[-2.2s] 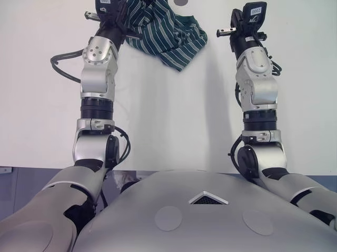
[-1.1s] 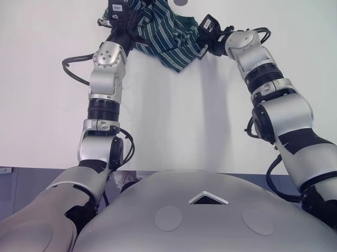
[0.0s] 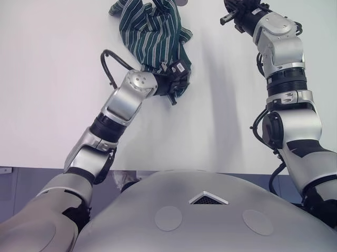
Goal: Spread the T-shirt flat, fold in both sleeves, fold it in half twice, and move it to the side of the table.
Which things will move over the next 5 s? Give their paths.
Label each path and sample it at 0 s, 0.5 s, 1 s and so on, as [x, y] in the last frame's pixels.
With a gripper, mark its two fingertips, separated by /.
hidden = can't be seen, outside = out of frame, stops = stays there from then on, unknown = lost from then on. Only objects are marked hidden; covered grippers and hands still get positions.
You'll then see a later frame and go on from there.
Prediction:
green striped T-shirt: [156, 42] [150, 42] [145, 42] [151, 27] [151, 28] [149, 29] [148, 29] [149, 29] [150, 31] [148, 31] [158, 27]
left gripper: [186, 79]/[189, 84] [167, 79]/[168, 83] [148, 79]/[148, 82] outside outside outside outside outside outside outside outside
right gripper: [224, 0]/[229, 0] [226, 3]/[231, 2] [228, 6]/[233, 4] [215, 1]/[219, 1] [180, 34]/[184, 22] [159, 59]/[166, 48] [152, 61]/[160, 52] [171, 36]/[177, 30] [184, 19]/[188, 16] [157, 52]/[160, 47] [167, 49]/[169, 46]

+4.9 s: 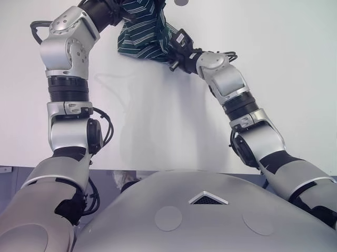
green striped T-shirt: [148, 29] [198, 17] [248, 4] [191, 5] [200, 11] [181, 57] [183, 88] [184, 101] [184, 114] [184, 113] [182, 109]
left gripper: outside outside outside outside outside [115, 60]/[116, 66] [144, 83]/[145, 91] [156, 60]/[156, 63] [154, 56]/[156, 58] [151, 56]/[154, 60] [153, 43]/[153, 46]
right gripper: [167, 49]/[169, 46] outside outside outside outside [250, 83]/[251, 77] [229, 89]/[230, 81] [211, 53]/[212, 49] [208, 52]/[209, 49] [204, 57]/[206, 54] [204, 57]/[206, 54]

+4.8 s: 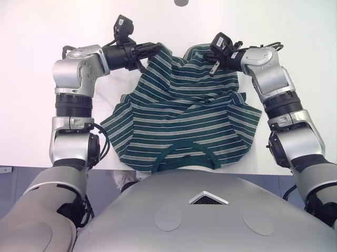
green striped T-shirt: [183, 112] [181, 105] [174, 90] [171, 83] [177, 82] [181, 81] [184, 80] [183, 81] [183, 81] [182, 80] [180, 79]
left gripper: [160, 45]/[161, 48] [142, 41]/[142, 44] [127, 34]/[128, 37] [113, 21]/[118, 24] [106, 66]/[109, 68] [105, 93]/[106, 95] [140, 92]/[141, 94] [151, 80]/[153, 84] [152, 71]/[154, 74] [152, 71]/[153, 73] [143, 77]/[147, 90]
right gripper: [204, 57]/[205, 55] [205, 56]/[206, 53] [207, 42]/[208, 39] [193, 50]/[194, 47] [202, 50]/[203, 47] [207, 50]/[209, 48] [224, 29]/[226, 27] [248, 88]/[254, 84] [252, 110]/[255, 107] [243, 106]/[245, 104] [215, 106]/[218, 98]

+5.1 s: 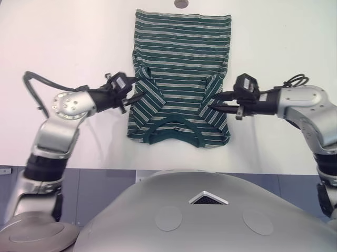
green striped T-shirt: [180, 79] [180, 79] [180, 79] [183, 74] [181, 57] [178, 58] [175, 63] [173, 68] [172, 69] [172, 69] [182, 69]
left gripper: [141, 78]/[145, 94] [123, 106]/[123, 121] [137, 114]/[135, 123] [140, 90]/[140, 94] [131, 27]/[134, 30] [125, 26]/[129, 30] [129, 55]/[132, 61] [134, 83]/[135, 93] [138, 75]/[139, 84] [142, 58]/[143, 64] [144, 43]/[145, 47]
right gripper: [208, 106]/[212, 97] [222, 123]/[224, 137] [211, 128]/[212, 131] [240, 89]/[240, 93] [222, 28]/[222, 33] [224, 28]/[225, 33] [224, 58]/[223, 66] [224, 88]/[222, 98] [217, 82]/[215, 92] [208, 67]/[206, 75] [205, 52]/[204, 57]

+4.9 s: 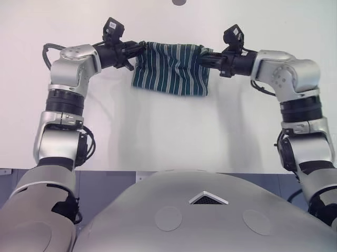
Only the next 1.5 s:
green striped T-shirt: [172, 69] [222, 69] [273, 69] [324, 68]
left gripper: [145, 44]/[146, 48] [142, 39]/[144, 43] [140, 34]/[141, 37] [137, 28]/[139, 31]
right gripper: [200, 56]/[199, 61] [225, 37]/[226, 41] [251, 19]/[253, 20] [276, 0]/[280, 0]

